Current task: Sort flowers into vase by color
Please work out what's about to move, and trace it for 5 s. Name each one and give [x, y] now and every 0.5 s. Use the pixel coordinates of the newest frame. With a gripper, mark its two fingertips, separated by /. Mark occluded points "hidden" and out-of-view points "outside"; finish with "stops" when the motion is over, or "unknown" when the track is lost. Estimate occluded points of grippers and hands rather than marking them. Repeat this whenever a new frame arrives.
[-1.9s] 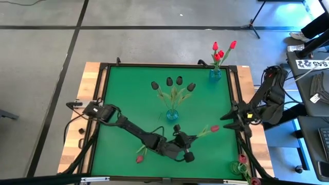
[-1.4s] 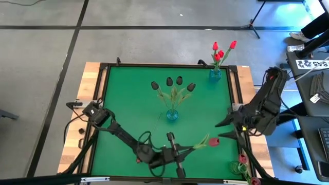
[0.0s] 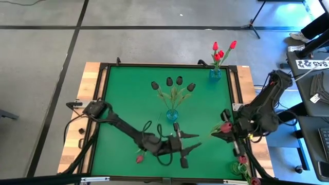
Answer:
dark pink tulip: [215, 132] [240, 126] [256, 123] [255, 126] [252, 134] [248, 141] [246, 148] [253, 153] [256, 159] [250, 160] [244, 159]
robot's left gripper: [199, 136]/[201, 143] [183, 154]/[185, 163] [185, 147]/[187, 155] [185, 146]/[188, 154] [185, 146]/[188, 154] [179, 154]/[182, 162] [180, 151]/[183, 159] [180, 152]/[183, 160] [186, 149]/[188, 157] stops
robot's right gripper: [211, 134]/[211, 134] [238, 130]/[238, 130] [262, 120]/[262, 120] [257, 126]/[257, 126] [250, 136]/[250, 135] [247, 142]/[247, 141] [241, 147]/[241, 147] [257, 154]/[257, 154] [259, 161]/[258, 160] [251, 161]/[250, 161] [241, 163]/[239, 158]

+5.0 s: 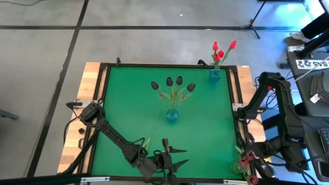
dark pink tulip: [148, 142] [148, 142] [148, 142] [148, 142] [148, 142] [148, 142] [149, 145] [153, 153] [163, 140] [177, 141] [178, 141]
robot's left gripper: [187, 151]/[188, 159] [187, 153]/[188, 161] [184, 147]/[185, 154] [173, 145]/[175, 151] [149, 145]/[153, 149] [144, 143]/[148, 147] [147, 146]/[149, 148] [147, 158]/[148, 158] [171, 145]/[171, 146] [177, 139]/[178, 142] [167, 141]/[169, 146]
robot's right gripper: [241, 163]/[239, 158] [250, 165]/[244, 156] [256, 159]/[250, 152] [253, 142]/[247, 135] [235, 139]/[232, 131] [214, 135]/[213, 128] [213, 134]/[212, 126] [211, 134]/[210, 126] [210, 136]/[208, 128] [202, 141]/[200, 133] [193, 143]/[192, 135]

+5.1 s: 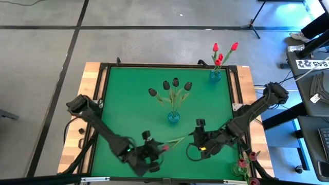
dark pink tulip: [178, 141] [178, 142] [178, 142] [178, 143] [186, 148] [218, 158] [254, 164] [251, 177] [247, 178] [254, 172] [258, 165]
robot's left gripper: [165, 143]/[166, 148] [159, 147]/[161, 152] [161, 144]/[163, 149] [161, 144]/[163, 149] [159, 145]/[161, 150] [158, 144]/[160, 149] [160, 139]/[163, 144] [162, 138]/[164, 143] stops
robot's right gripper: [190, 143]/[189, 135] [178, 147]/[177, 140] [173, 145]/[172, 139] [172, 147]/[171, 142] [173, 150]/[173, 150] [210, 160]/[210, 160] [258, 166]/[257, 166] outside outside [257, 174]/[257, 173] [263, 167]/[262, 167]

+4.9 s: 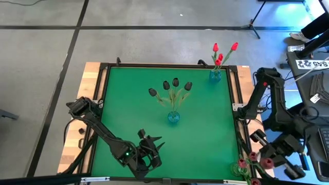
dark pink tulip: [257, 164] [263, 168] [264, 174] [262, 176] [260, 175] [255, 171] [258, 172] [253, 178] [251, 175] [250, 173] [250, 171]
robot's right gripper: [260, 167]/[260, 167] [270, 172]/[269, 171] [272, 181]/[271, 181] [269, 183]/[268, 183] outside [259, 176]/[259, 175] [264, 176]/[264, 176] [260, 183]/[260, 183] [253, 180]/[250, 177] [264, 178]/[253, 171] [264, 177]/[252, 170]

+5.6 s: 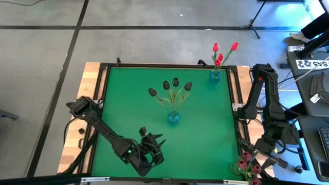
dark pink tulip: [243, 160] [241, 153] [244, 154] [247, 156] stops
dark pink tulip: [249, 169] [246, 160] [249, 160] stops
robot's right gripper: [258, 174]/[248, 168] [252, 163]/[244, 157] [257, 164]/[249, 159] [260, 166]/[253, 162] [266, 168]/[258, 164] [269, 162]/[261, 160] [263, 158]/[255, 154] [253, 152]/[247, 147] [246, 146]/[243, 141] [233, 133]/[233, 132] [224, 132]/[224, 132]

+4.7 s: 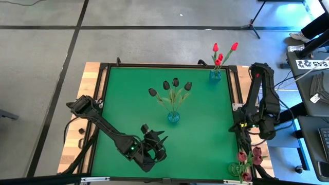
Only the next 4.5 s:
robot's left gripper: [165, 132]/[167, 136] [165, 131]/[168, 135] [167, 127]/[170, 132] [153, 111]/[156, 115] [140, 100]/[142, 104] [130, 100]/[130, 104] [130, 103]/[130, 106] [131, 103]/[131, 103] stops
robot's right gripper: [229, 131]/[229, 131] [218, 132]/[218, 132] [203, 119]/[203, 119] [210, 100]/[210, 100] [214, 100]/[214, 100] [207, 97]/[207, 97] [207, 97]/[207, 96] [207, 97]/[207, 96] [207, 96]/[207, 96] [206, 101]/[206, 100]

